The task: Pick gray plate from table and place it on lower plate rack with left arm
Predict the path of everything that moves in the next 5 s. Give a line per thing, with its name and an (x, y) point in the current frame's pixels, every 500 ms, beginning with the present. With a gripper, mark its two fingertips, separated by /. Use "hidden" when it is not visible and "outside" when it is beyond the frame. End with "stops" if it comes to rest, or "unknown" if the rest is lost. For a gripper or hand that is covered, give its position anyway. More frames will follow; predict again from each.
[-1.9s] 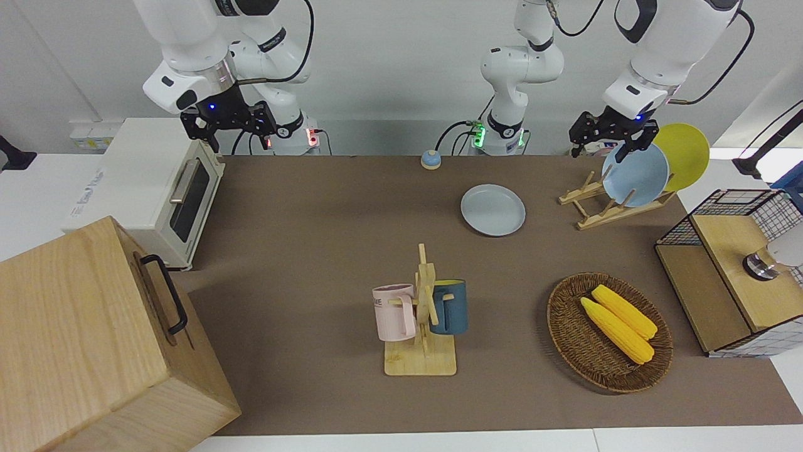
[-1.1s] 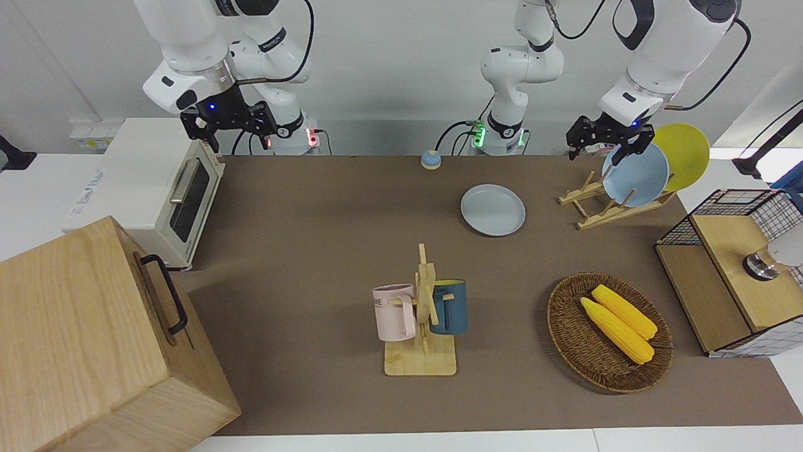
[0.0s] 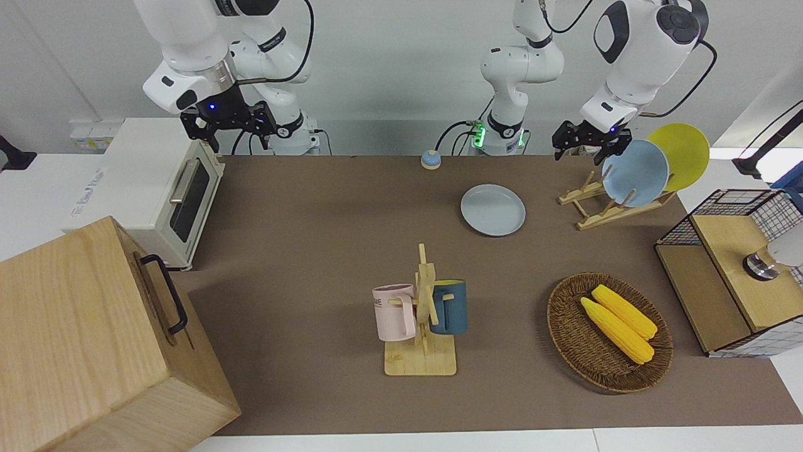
gray plate: (493, 210) (493, 210) (493, 210) (493, 210) (493, 210) (493, 210) (493, 210) (493, 210) (491, 211) (494, 210) (503, 189)
robot's left gripper: (558, 158)/(595, 162) (552, 162)/(587, 165) (546, 169)/(579, 168) (535, 183)/(566, 181) (518, 194)/(548, 192) (513, 204)/(542, 202) (510, 206)/(538, 205) (509, 208)/(531, 208) (519, 209)/(521, 209) (522, 209)/(523, 209) (536, 187)/(537, 187)

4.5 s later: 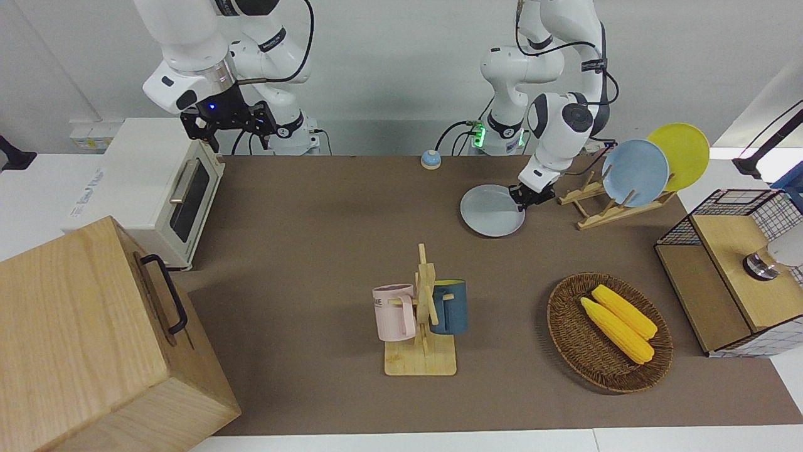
gray plate: (493, 211) (503, 190) (512, 169) (533, 163) (564, 162) (594, 159) (611, 161) (606, 174) (600, 182) (598, 185) (597, 188)
robot's left gripper: (521, 209)/(522, 209) (535, 190)/(536, 190) (547, 159)/(548, 159) (566, 155)/(568, 155) (603, 146)/(605, 146) (628, 138)/(630, 137) (647, 135)/(649, 134) (633, 149)/(635, 148) (622, 164)/(623, 163) (617, 169)/(624, 165) (608, 173)/(631, 160)

